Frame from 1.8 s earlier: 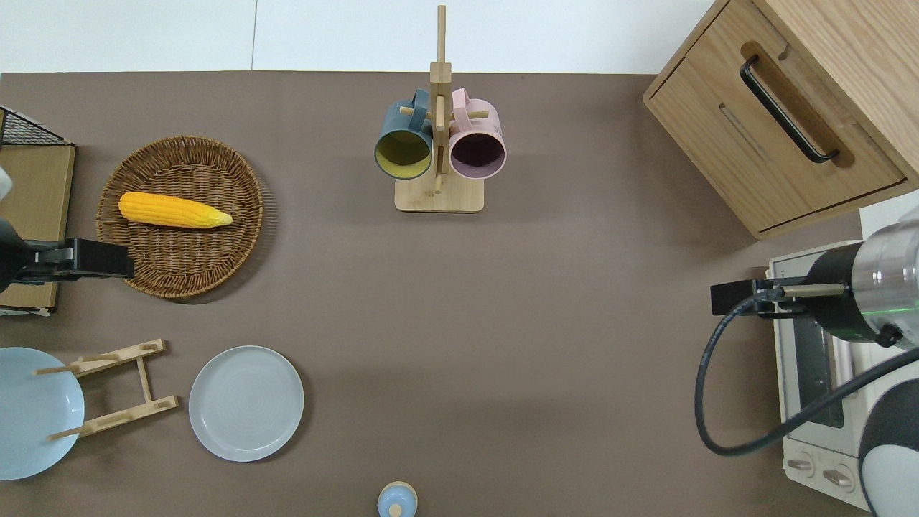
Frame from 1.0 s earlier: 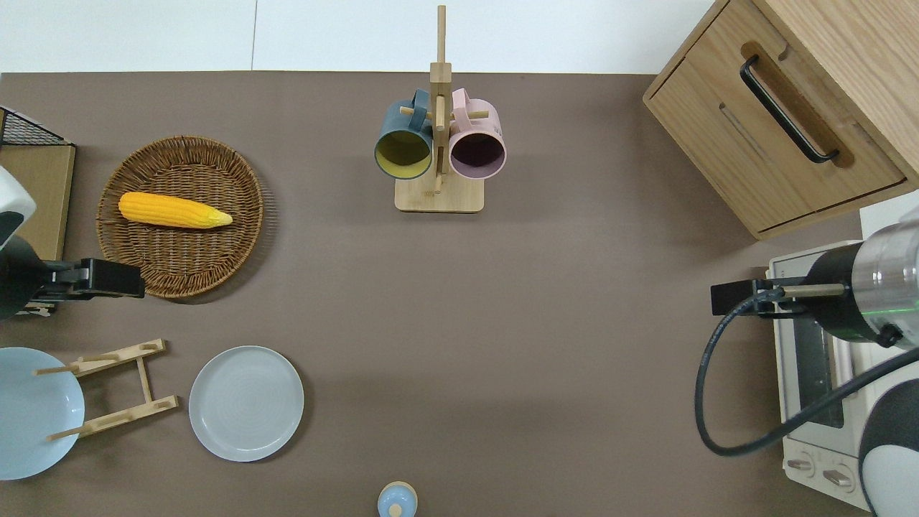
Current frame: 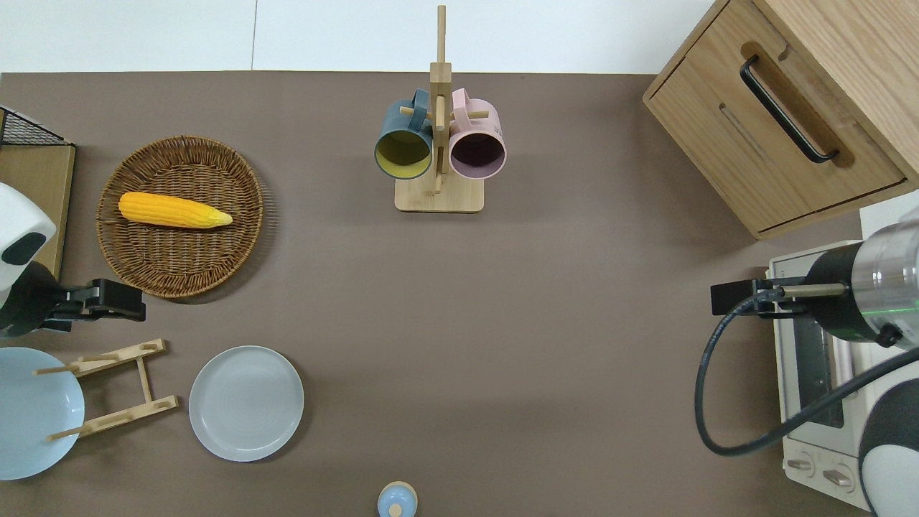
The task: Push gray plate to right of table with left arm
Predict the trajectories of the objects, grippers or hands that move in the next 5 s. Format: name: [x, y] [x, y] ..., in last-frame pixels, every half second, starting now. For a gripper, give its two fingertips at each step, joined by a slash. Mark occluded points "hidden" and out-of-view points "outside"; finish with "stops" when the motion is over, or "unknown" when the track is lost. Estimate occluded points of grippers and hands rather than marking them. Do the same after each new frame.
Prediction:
robot's left gripper: [141, 336]/[77, 349] [168, 363]/[111, 376] [198, 381]/[146, 393] [207, 395]/[158, 404] [207, 397]/[158, 405] [207, 402]/[158, 410] [209, 410]/[163, 418] [211, 416]/[168, 424] [216, 420]/[175, 427] [224, 416]/[190, 422] [216, 417]/[205, 419]

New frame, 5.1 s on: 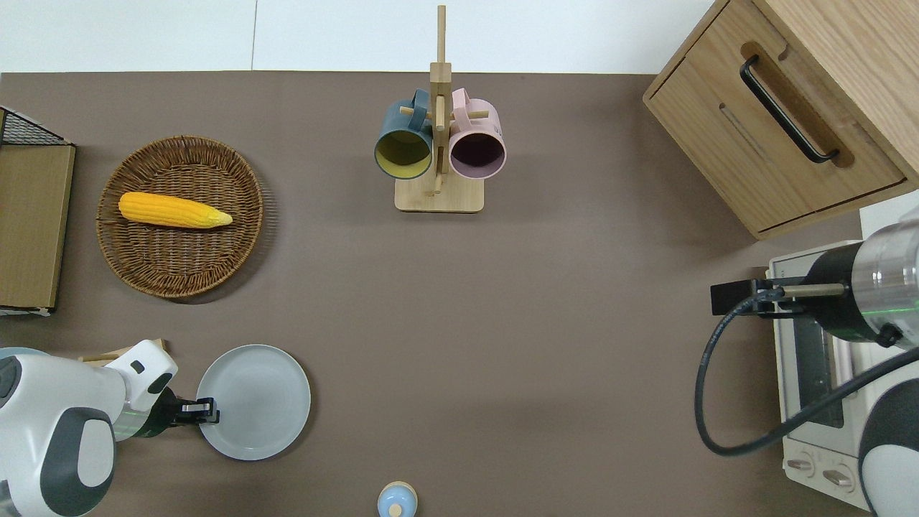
gray plate: [254, 402] [258, 403] [284, 399] [311, 395] [340, 390] [378, 388] [416, 385] [435, 384] [454, 384] [473, 384] [491, 384]
robot's left gripper: [214, 418]/[207, 419] [212, 416]/[210, 416] [234, 408]/[232, 408] [275, 402]/[274, 402] [303, 401]/[301, 401] [333, 403]/[331, 403] [365, 401]/[364, 402] [396, 400]/[394, 401] [429, 400]/[427, 401] [445, 399]/[444, 400] [466, 401]/[464, 401]

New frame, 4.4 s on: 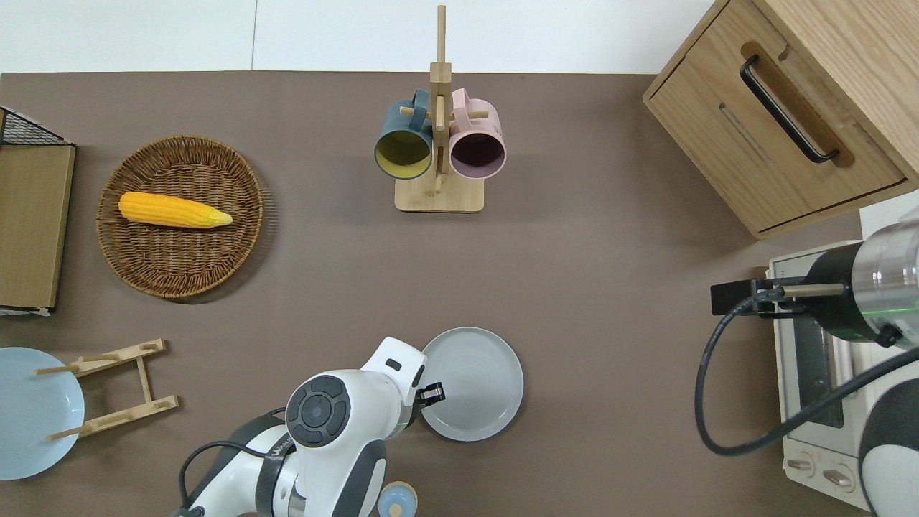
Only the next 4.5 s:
gray plate: [470, 383] [488, 384] [506, 384] [523, 385] stops
robot's left gripper: [443, 399]/[441, 400] [462, 401]/[460, 401] [473, 398]/[471, 398] [488, 395]/[455, 403] [485, 383]/[436, 393] [453, 371]/[403, 380] [362, 350]/[308, 355] [293, 341]/[232, 345] [238, 340]/[169, 347] [192, 346]/[111, 355]

